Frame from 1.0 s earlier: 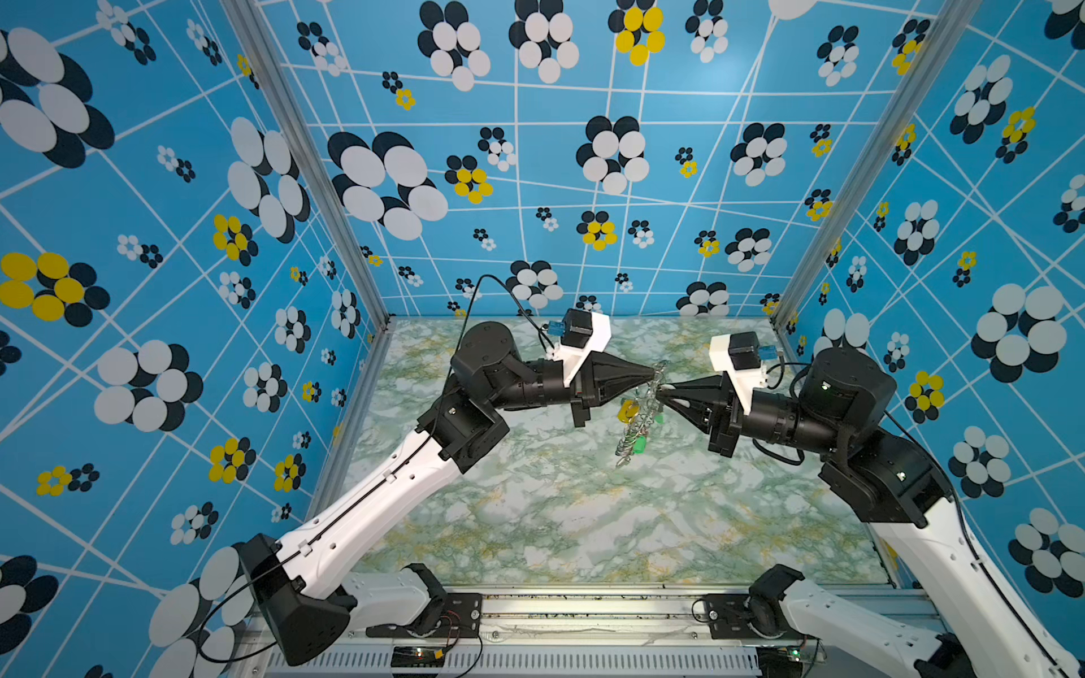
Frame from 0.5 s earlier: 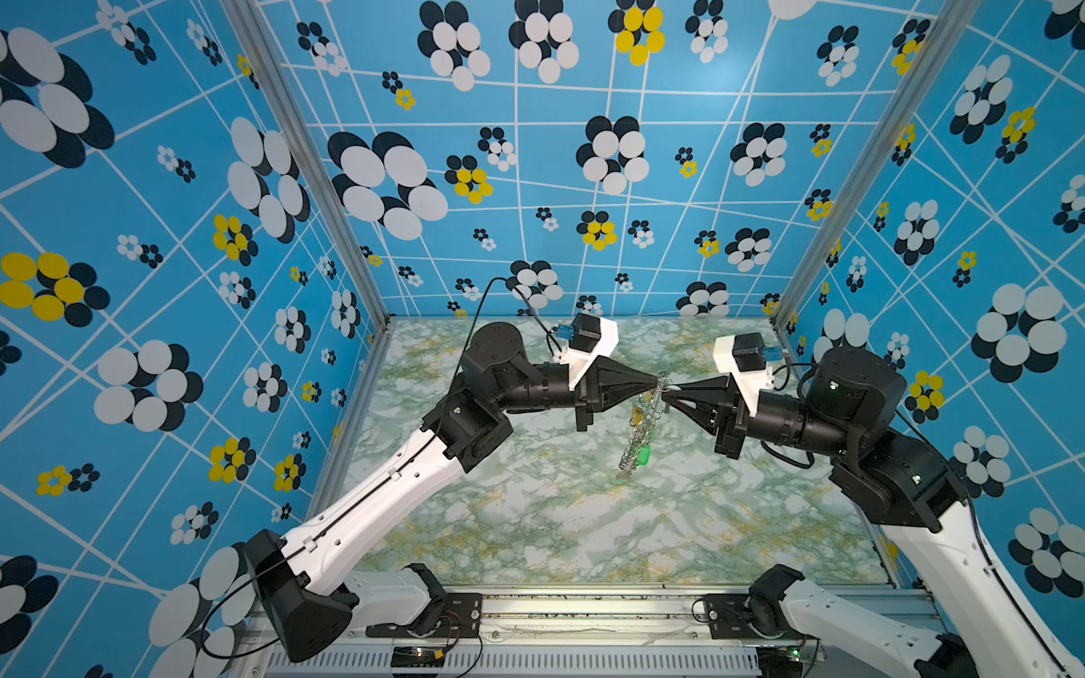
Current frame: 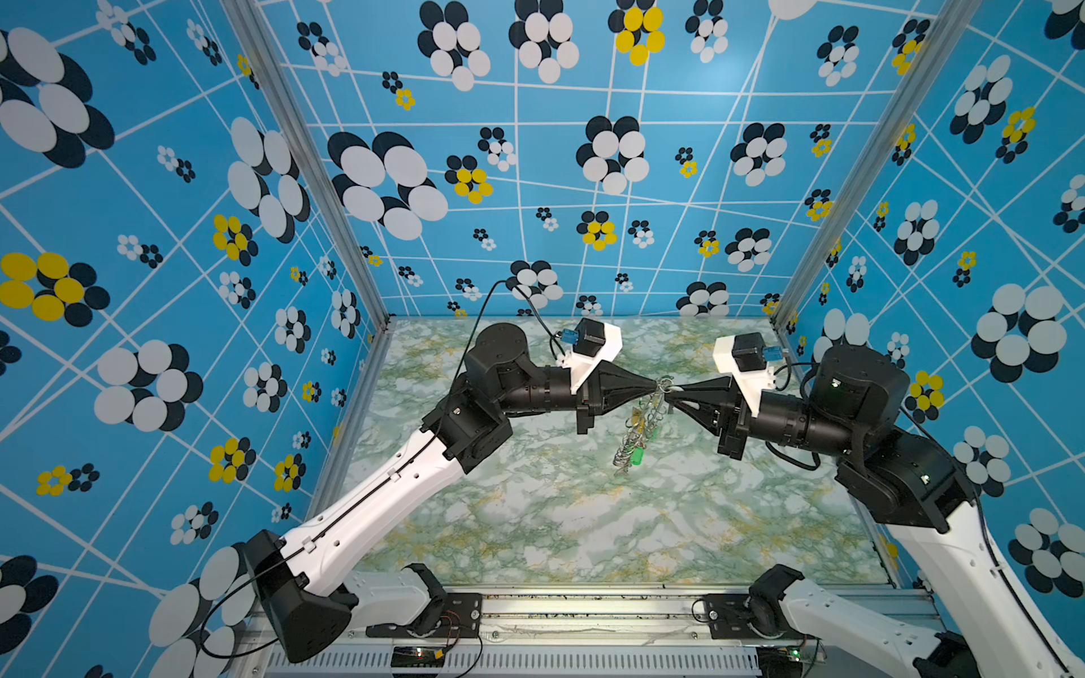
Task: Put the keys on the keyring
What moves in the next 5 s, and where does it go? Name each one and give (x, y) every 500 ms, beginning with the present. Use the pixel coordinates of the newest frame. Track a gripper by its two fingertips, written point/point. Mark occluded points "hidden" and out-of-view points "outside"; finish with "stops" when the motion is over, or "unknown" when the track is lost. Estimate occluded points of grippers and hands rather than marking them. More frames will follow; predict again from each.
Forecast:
large metal keyring with tagged keys: (641, 425) (641, 431) (632, 451) (597, 438) (607, 454) (621, 471) (632, 484) stops
robot's left gripper: (655, 385)/(655, 386) (649, 371)/(655, 394) (591, 380)/(615, 418) (543, 397)/(576, 424) (533, 399)/(567, 421) (532, 401)/(566, 422) (528, 400)/(564, 420) (483, 403)/(525, 414) (441, 409)/(484, 413) (435, 411)/(476, 413) (436, 419)/(476, 421)
robot's right gripper: (665, 395)/(666, 394) (666, 398)/(666, 397) (640, 420)/(640, 420) (610, 428)/(610, 428) (637, 461)/(638, 461) (661, 470)/(662, 470) (673, 494)/(674, 494) (678, 473)/(702, 477) (691, 417)/(729, 419) (709, 413)/(750, 416) (710, 405)/(752, 410)

